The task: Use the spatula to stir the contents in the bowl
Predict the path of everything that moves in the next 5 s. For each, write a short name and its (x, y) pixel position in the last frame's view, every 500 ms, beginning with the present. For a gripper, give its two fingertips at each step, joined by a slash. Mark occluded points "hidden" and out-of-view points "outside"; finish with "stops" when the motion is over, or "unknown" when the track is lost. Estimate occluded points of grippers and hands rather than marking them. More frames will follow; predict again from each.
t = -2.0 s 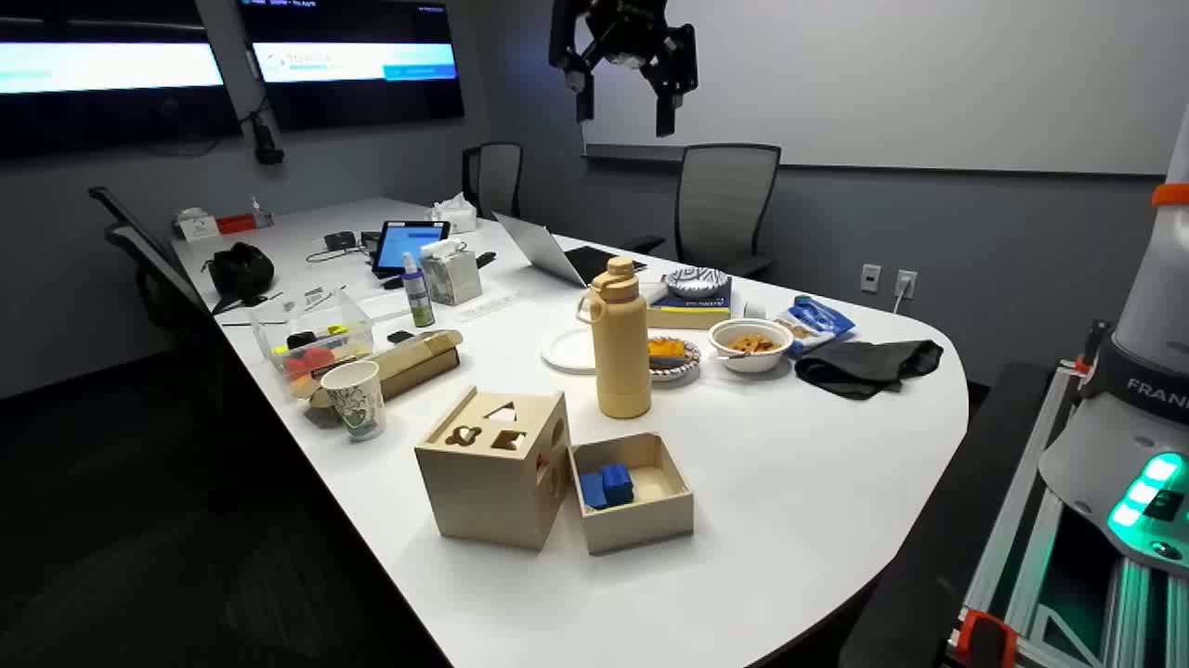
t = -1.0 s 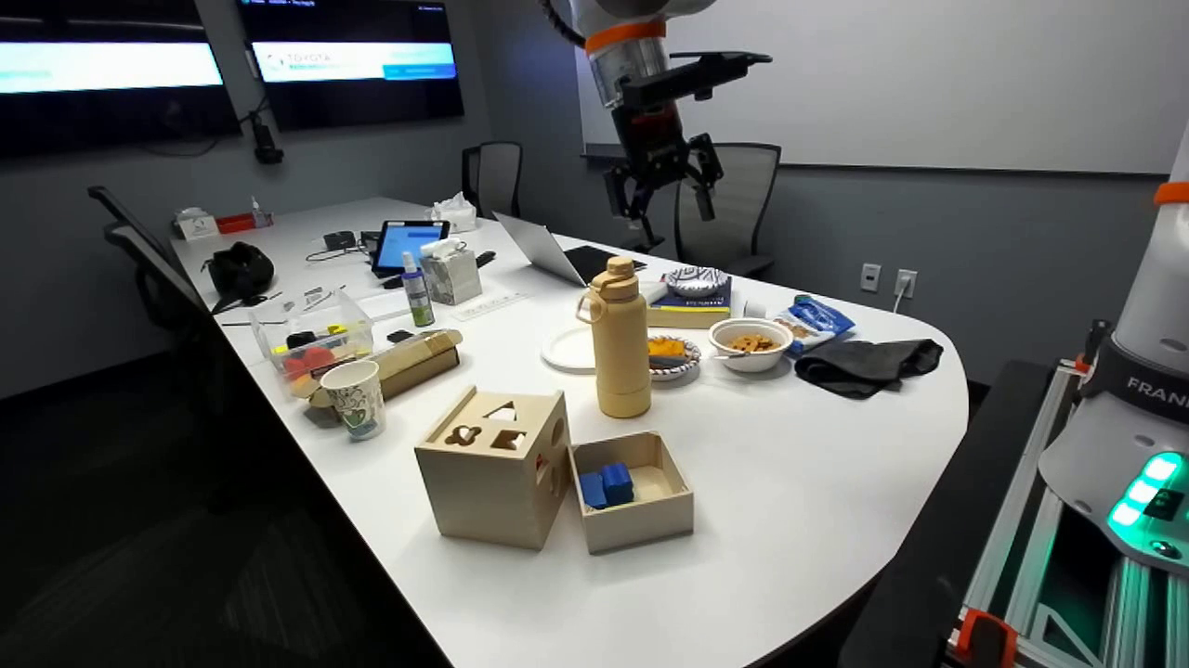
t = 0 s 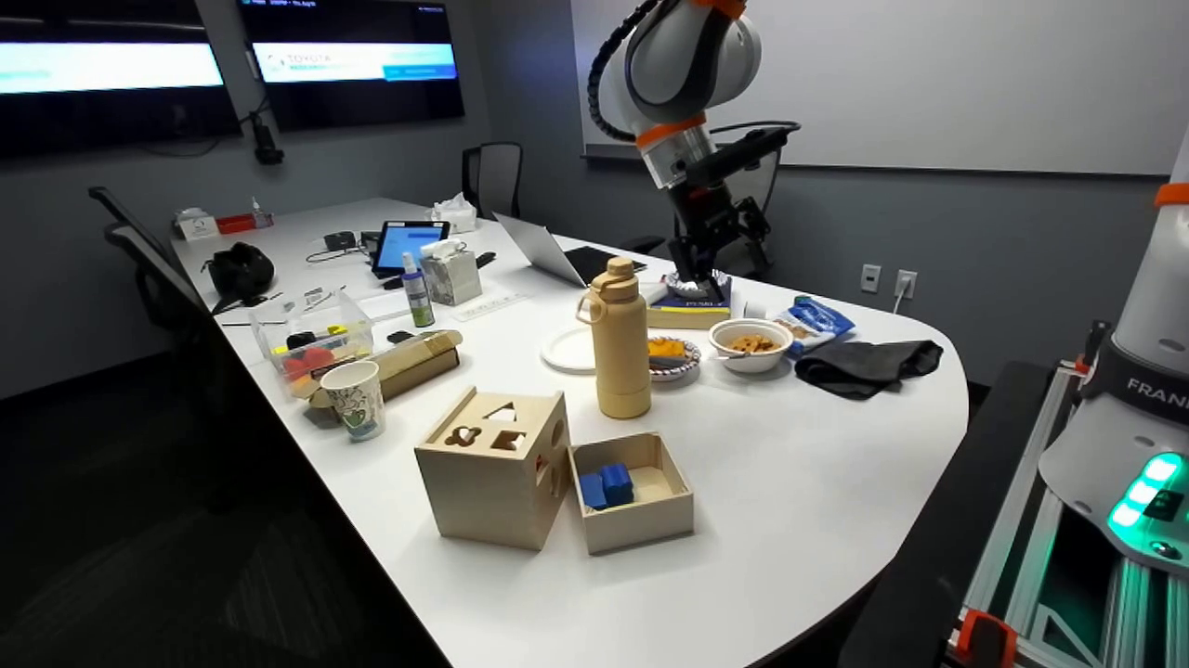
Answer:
gripper: (762, 271)/(721, 301) (759, 272)/(717, 300) (739, 295)/(703, 325) (736, 302)/(707, 338) (741, 312)/(716, 352) (744, 324)/(721, 366) (746, 330)/(724, 372) (741, 343)/(727, 369) (736, 356)/(734, 359) (738, 350)/(737, 352) (737, 339)/(736, 340)

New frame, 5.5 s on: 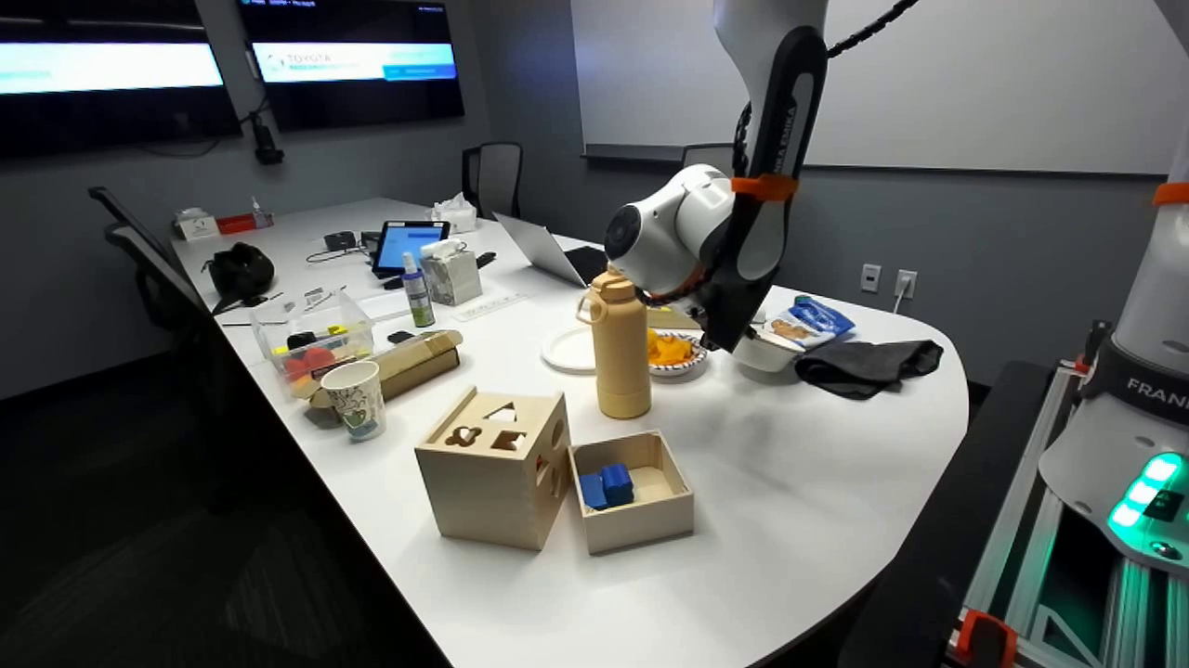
metal spatula with blue handle: hidden hidden hidden (725, 311) (762, 295) (798, 283) (801, 295) (806, 308) (811, 315) stops
gripper: (747, 332)/(747, 334) (748, 343)/(746, 345) (737, 354)/(736, 355) (740, 351)/(739, 352) (768, 321)/(766, 322) (833, 284)/(833, 286) (821, 298)/(821, 300) (818, 310)/(817, 312) (831, 312)/(830, 313) stops

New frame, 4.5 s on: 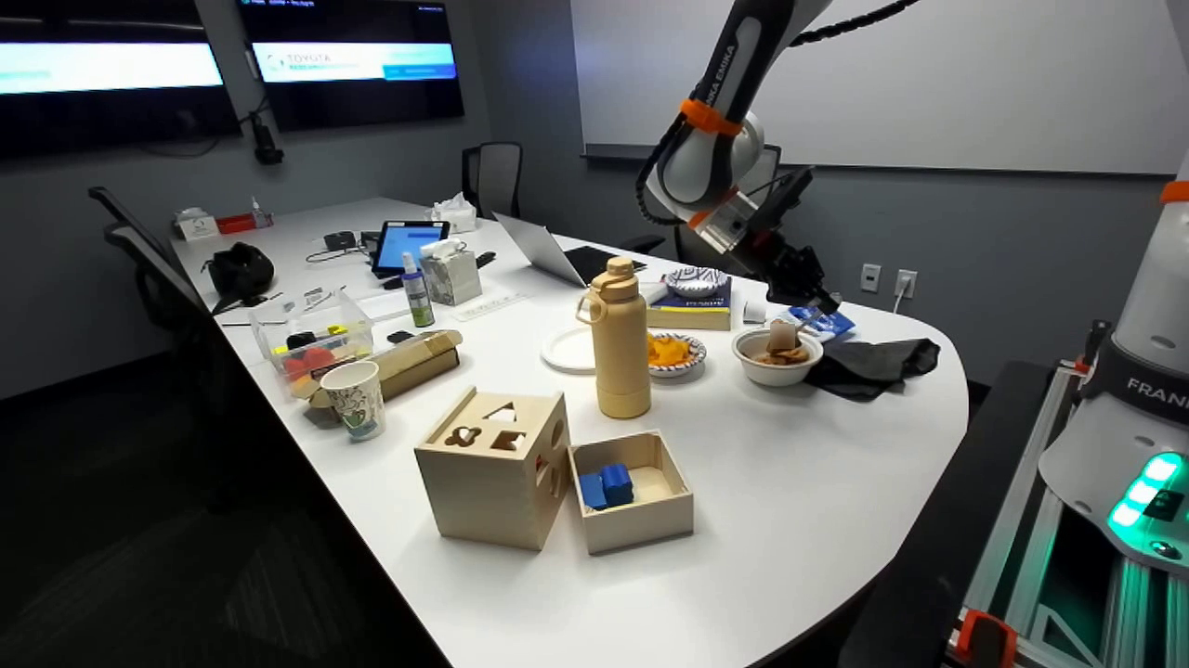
metal spatula with blue handle: (816, 310) (815, 313) (832, 312) (843, 308) (829, 317) (815, 324) (842, 315) (848, 310) (832, 319) (840, 321) (847, 323)
white bowl of pretzels: (777, 356) (779, 362) (788, 366) (788, 366) (778, 367) (778, 369) (797, 373) stops
gripper: (835, 308)/(834, 309) (830, 311)/(829, 313) (852, 303)/(852, 304) (864, 298)/(863, 299) (843, 315)/(842, 317) (829, 321)/(828, 323) (860, 306)/(860, 308) (864, 303)/(863, 304) (849, 311)/(848, 313) (850, 312)/(849, 313) (867, 307)/(867, 309)

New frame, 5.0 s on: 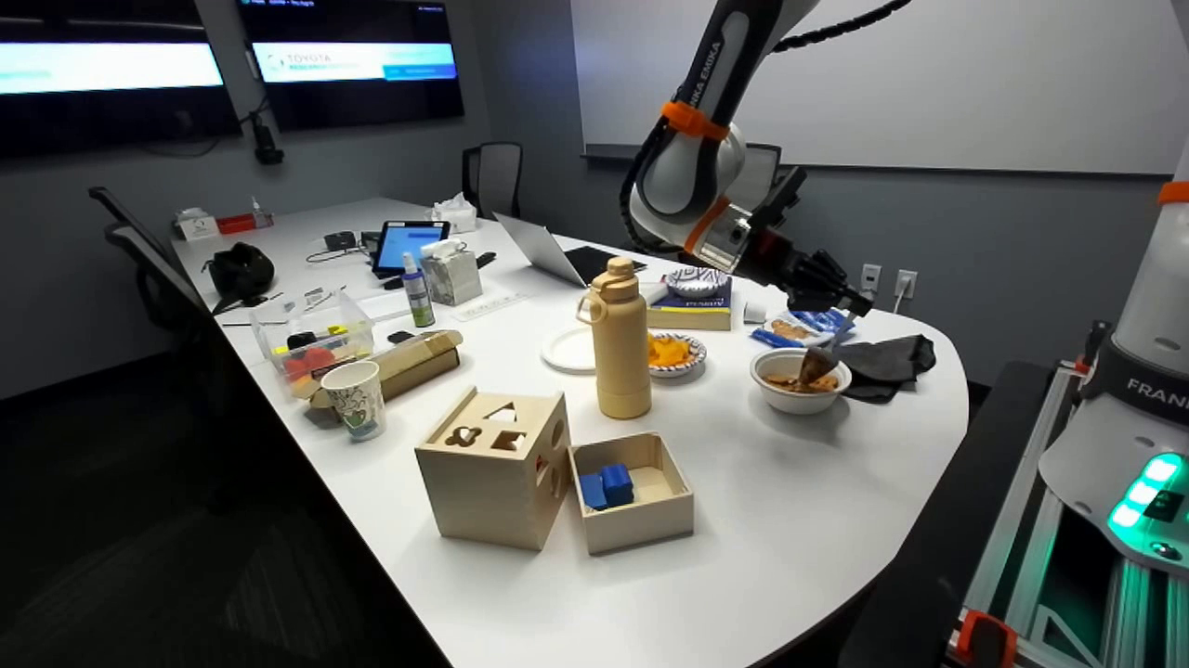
metal spatula with blue handle: (847, 323) (857, 317) (846, 321) (829, 327) (826, 327) (844, 323) (848, 322) (839, 324) (828, 326) (803, 323) (788, 321)
white bowl of pretzels: (801, 380) (801, 380) (797, 382) (792, 383) (790, 385) (792, 386) (798, 383) (806, 379) (803, 377) (777, 372) (760, 366)
gripper: (867, 307)/(867, 309) (879, 302)/(878, 304) (871, 312)/(870, 314) (837, 325)/(836, 326) (842, 319)/(842, 320) (865, 304)/(864, 305) (878, 309)/(877, 311) (861, 317)/(860, 318) (847, 321)/(846, 323) (823, 325)/(822, 327) (806, 328)/(805, 329)

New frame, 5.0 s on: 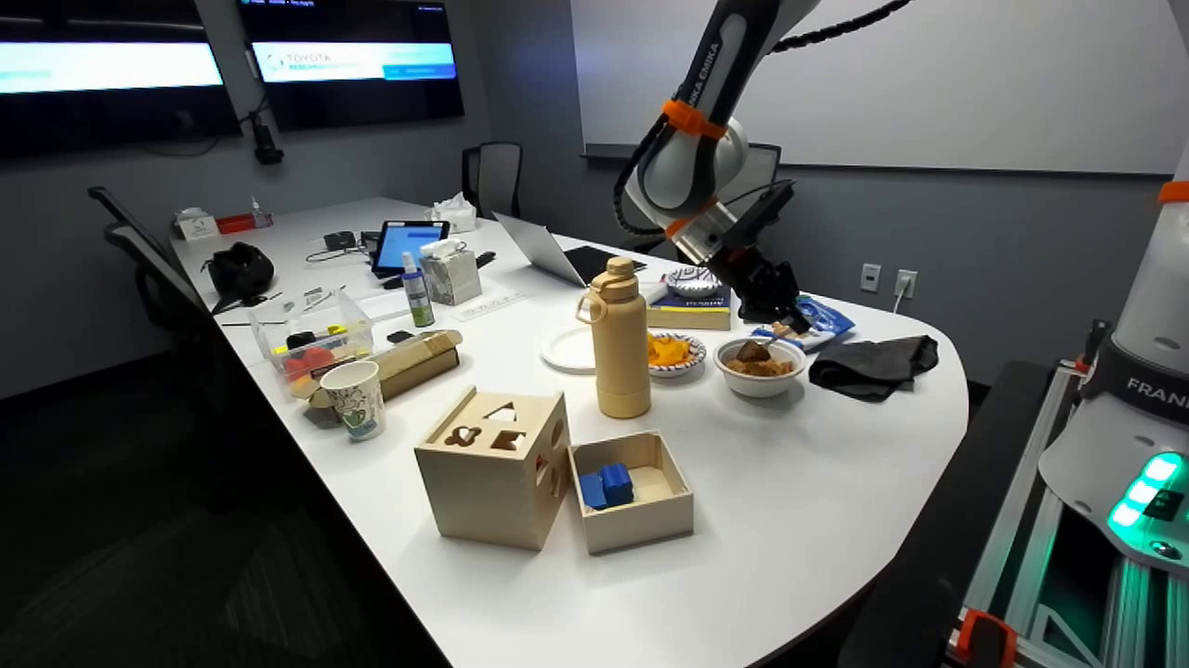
metal spatula with blue handle: (788, 321) (814, 321) (829, 324) (822, 326) (811, 317) (786, 316) (756, 325) (741, 331) (738, 333) (733, 338) (731, 341)
gripper: (806, 328)/(805, 329) (831, 320)/(830, 322) (856, 317)/(855, 319) (845, 323)/(844, 325) (826, 321)/(825, 322) (811, 317)/(810, 318) (770, 332)/(769, 333) (757, 343)/(757, 344) (755, 341)/(754, 341) (750, 347)/(749, 348) (747, 343)/(742, 349)

